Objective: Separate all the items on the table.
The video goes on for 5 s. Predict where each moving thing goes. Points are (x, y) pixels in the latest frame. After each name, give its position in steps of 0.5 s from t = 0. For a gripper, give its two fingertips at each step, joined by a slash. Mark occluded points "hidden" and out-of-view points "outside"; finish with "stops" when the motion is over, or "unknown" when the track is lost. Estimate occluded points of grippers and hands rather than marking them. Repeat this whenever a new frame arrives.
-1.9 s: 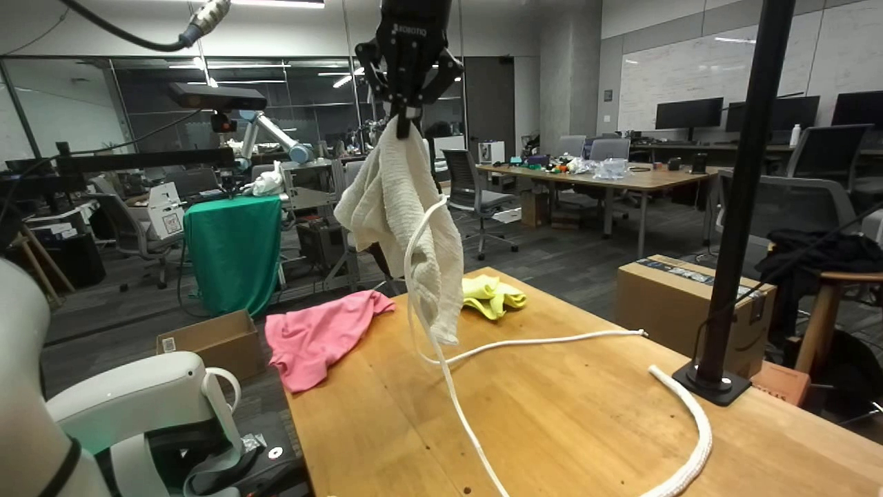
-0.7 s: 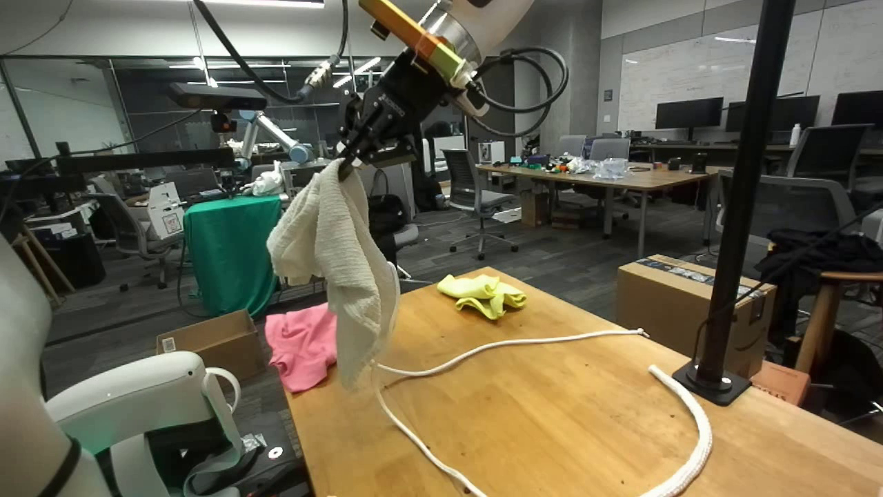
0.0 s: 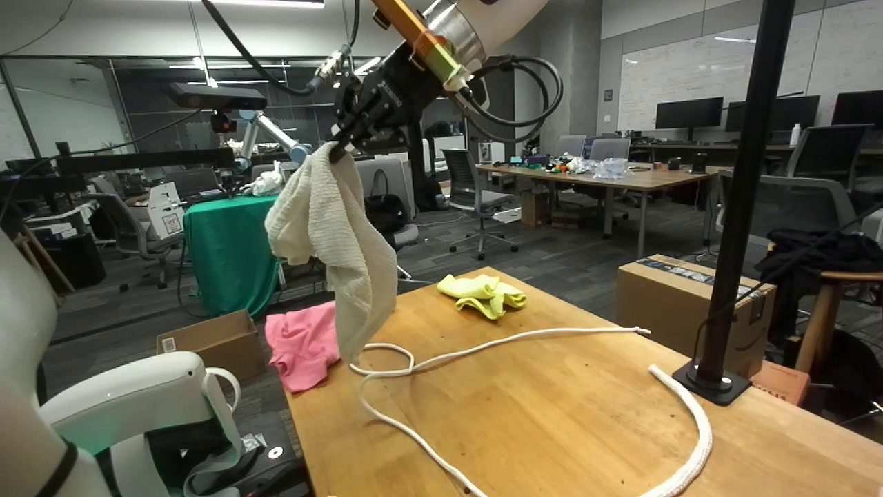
white towel: (335, 244) (414, 257) (457, 285) (498, 314) (517, 343) (529, 370) (535, 390) stops
gripper: (330, 161)/(327, 158) (398, 185)/(395, 183) (454, 220)/(450, 218) (490, 248)/(487, 247) (511, 272)/(507, 271) (529, 308)/(526, 307) (549, 342)/(545, 341) (553, 350)/(541, 345) (566, 351)/(528, 338) (556, 338)/(512, 323) (491, 330)/(449, 310)

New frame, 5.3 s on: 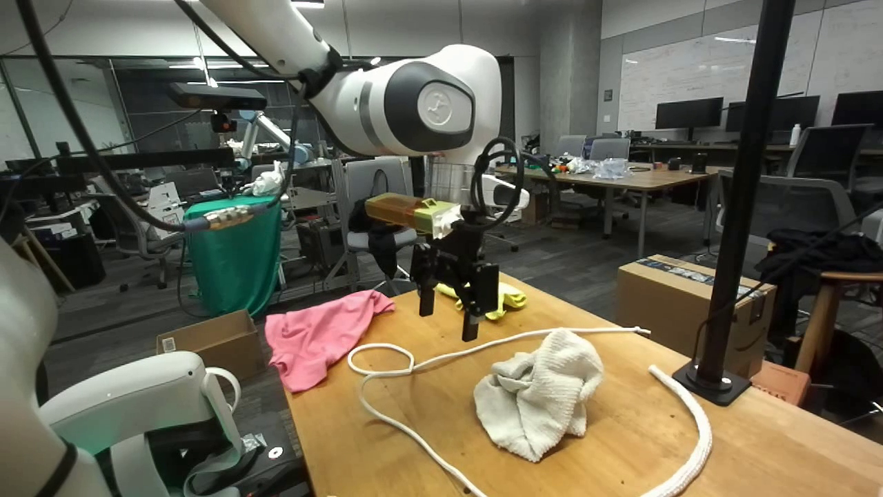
gripper: (470, 339)/(428, 317) (450, 365)/(409, 339) (420, 374)/(381, 345) (397, 365)/(358, 337) (372, 350)/(335, 323) (351, 342)/(317, 315) (342, 346)/(307, 320) (362, 351)/(324, 330) (374, 358)/(335, 340) (390, 355)/(351, 341) (399, 359)/(358, 348)

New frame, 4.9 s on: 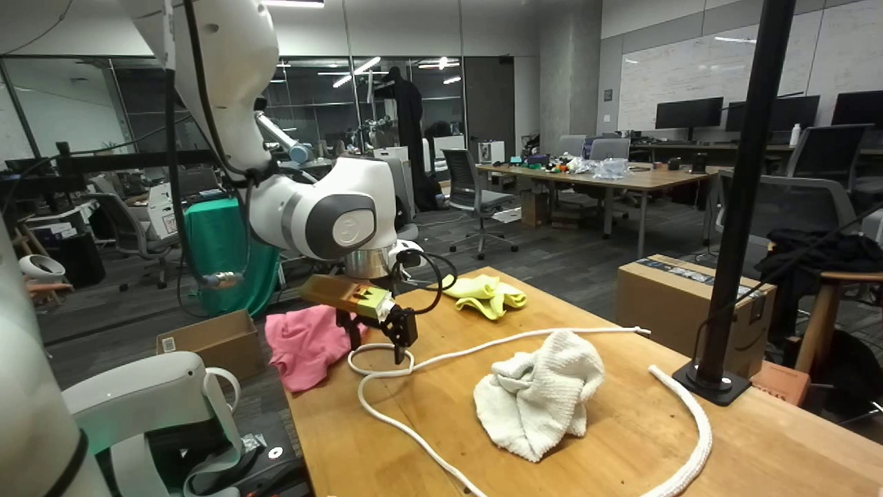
gripper: (398, 359)/(357, 347) (411, 360)/(370, 350) (427, 376)/(386, 367) (429, 381)/(387, 371) (441, 383)/(399, 373) (450, 387)/(409, 376) (461, 392)/(419, 380) (450, 389)/(408, 376) (421, 352)/(380, 340) (445, 272)/(399, 267) (466, 164)/(414, 163)

